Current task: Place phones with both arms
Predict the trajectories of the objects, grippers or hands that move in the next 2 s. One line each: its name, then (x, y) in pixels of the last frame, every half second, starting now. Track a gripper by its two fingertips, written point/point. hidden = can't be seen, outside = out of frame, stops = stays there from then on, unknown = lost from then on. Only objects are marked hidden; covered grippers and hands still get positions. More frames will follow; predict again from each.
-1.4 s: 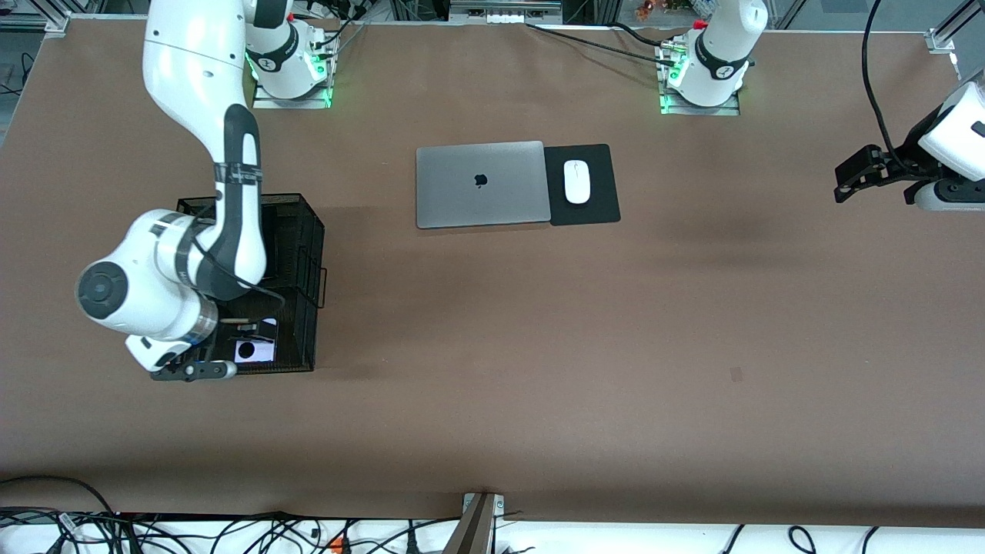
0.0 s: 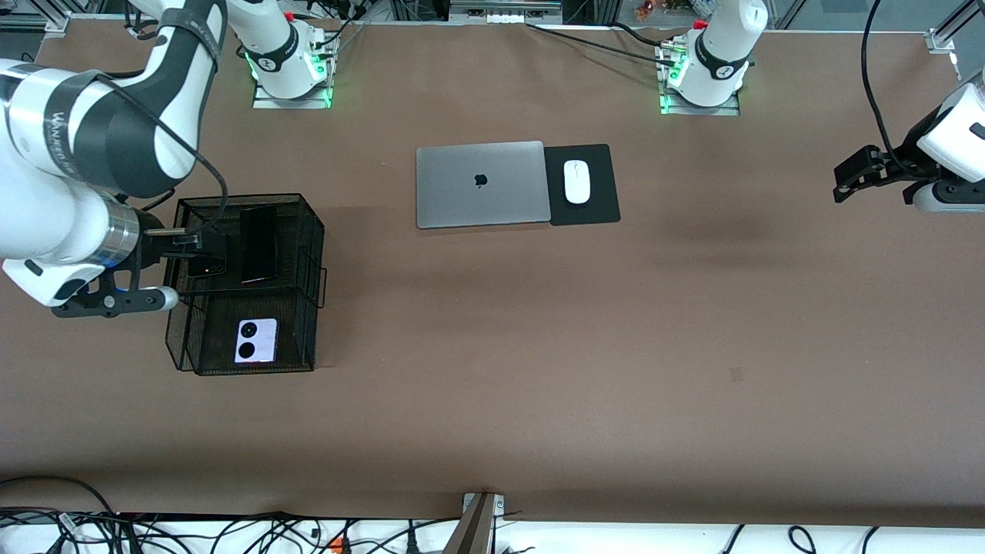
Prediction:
robot's right gripper: (160, 255)/(219, 252) (162, 266)/(221, 263) (156, 273)/(214, 267) (116, 236)/(175, 229) (73, 199)/(133, 197)

